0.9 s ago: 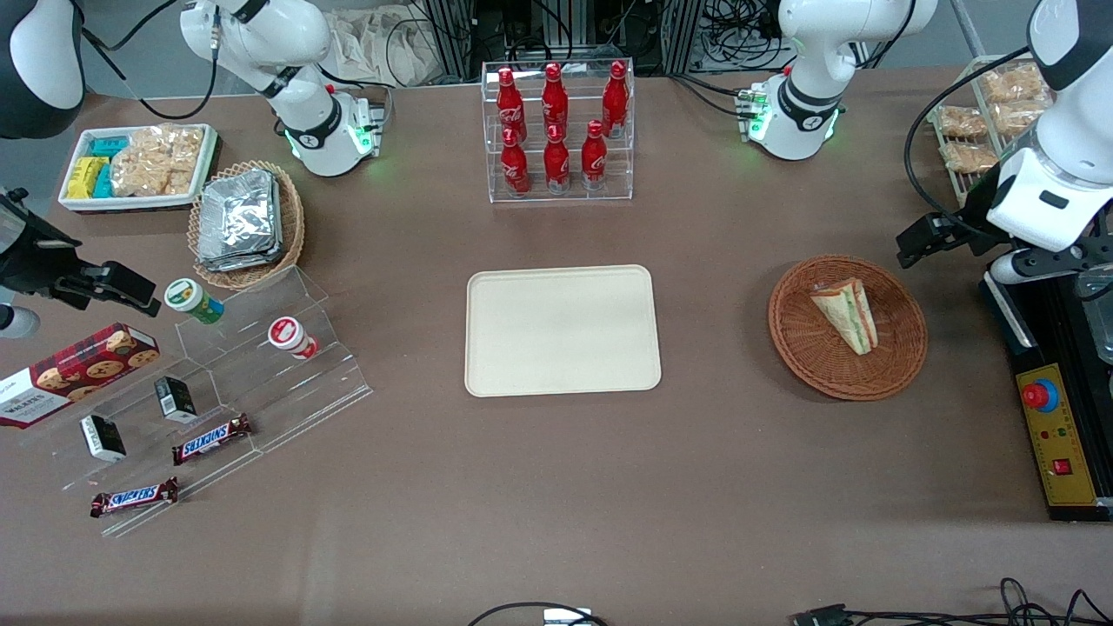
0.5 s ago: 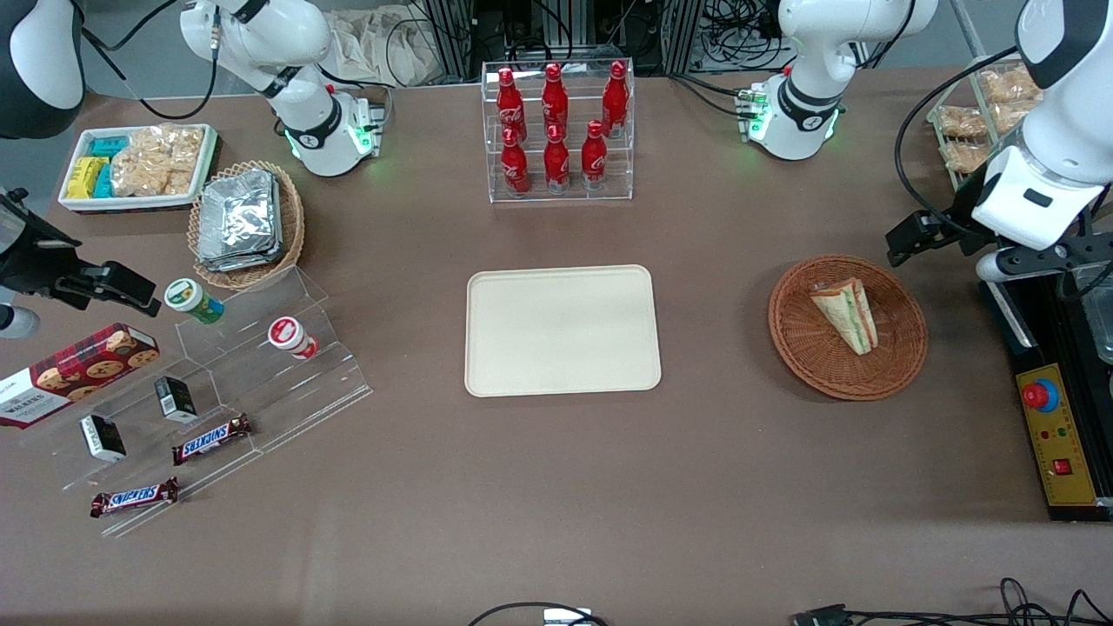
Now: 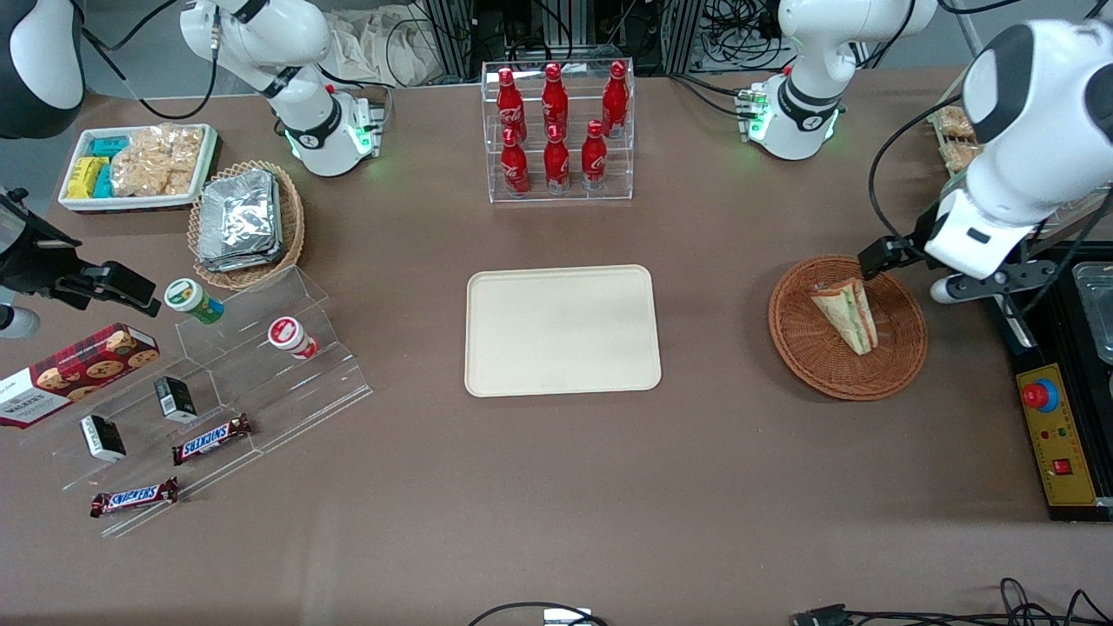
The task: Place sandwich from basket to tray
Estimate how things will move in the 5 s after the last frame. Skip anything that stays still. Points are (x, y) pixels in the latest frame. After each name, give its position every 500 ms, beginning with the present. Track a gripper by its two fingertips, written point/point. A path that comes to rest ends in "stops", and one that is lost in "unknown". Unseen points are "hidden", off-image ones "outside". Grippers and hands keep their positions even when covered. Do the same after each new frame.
wrapped triangular sandwich: (847, 315) (847, 315) (847, 315) (847, 315) (853, 311) (864, 306) (845, 306) (817, 309) (776, 313) (665, 323) (638, 324)
gripper: (867, 274)/(926, 263) (851, 295)/(898, 280) (831, 308)/(873, 293) (826, 310)/(863, 296) (836, 307)/(848, 303) (851, 296)/(860, 292) (915, 255)/(928, 251) (914, 255)/(929, 251) (738, 276)/(757, 275) (636, 290)/(653, 290) (613, 302)/(628, 303)

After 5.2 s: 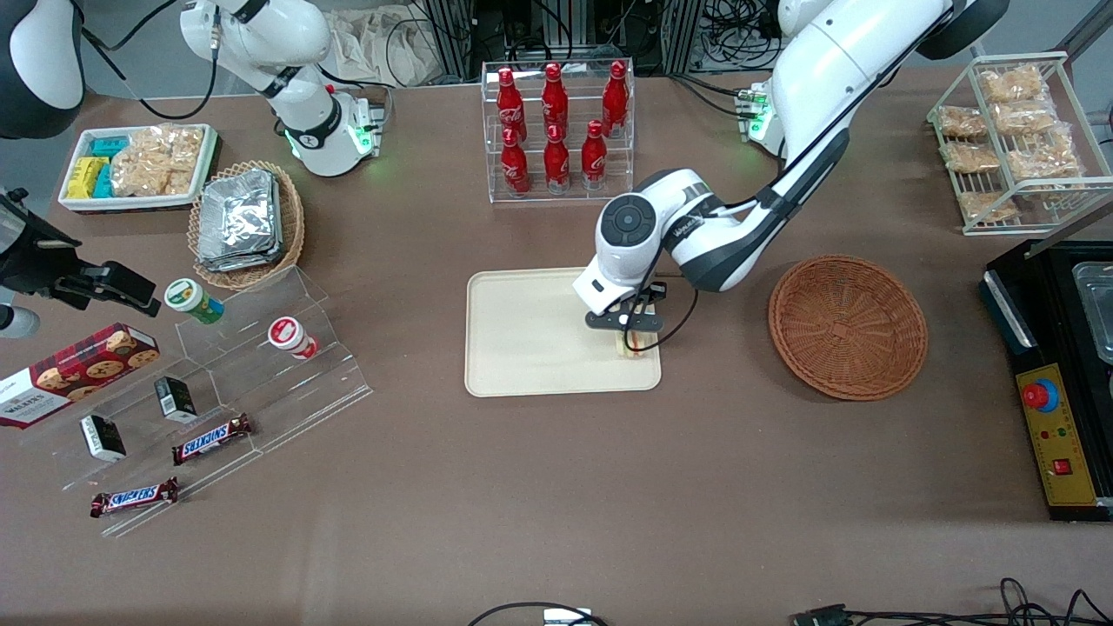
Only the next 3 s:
gripper: (619, 305)/(634, 306) (623, 308)/(642, 309) (615, 311)/(660, 311) (680, 317)/(734, 305) (880, 300)/(943, 282) (925, 278)/(991, 264) (925, 275)/(994, 268)

